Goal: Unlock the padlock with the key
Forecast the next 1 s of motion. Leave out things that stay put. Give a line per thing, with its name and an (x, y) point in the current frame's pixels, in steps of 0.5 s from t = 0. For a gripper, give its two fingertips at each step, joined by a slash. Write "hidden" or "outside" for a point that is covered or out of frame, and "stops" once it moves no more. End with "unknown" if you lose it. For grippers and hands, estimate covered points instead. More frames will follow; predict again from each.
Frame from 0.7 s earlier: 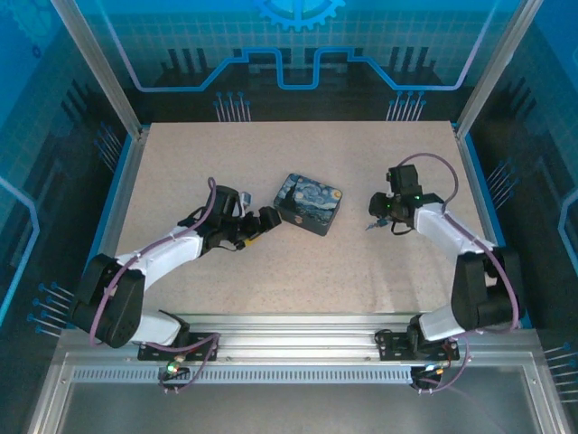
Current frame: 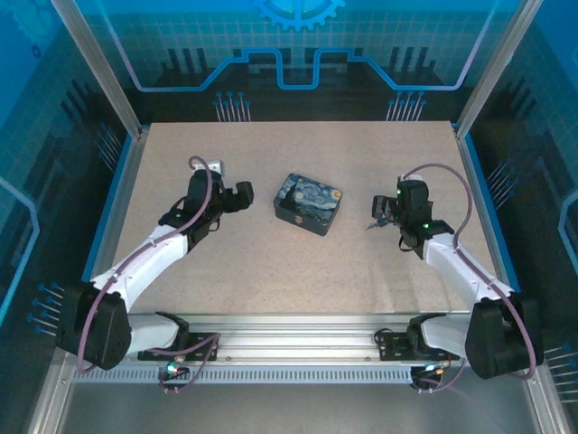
robot's left gripper: (214, 192)/(245, 187) (183, 191)/(214, 187) (182, 212)/(212, 208)

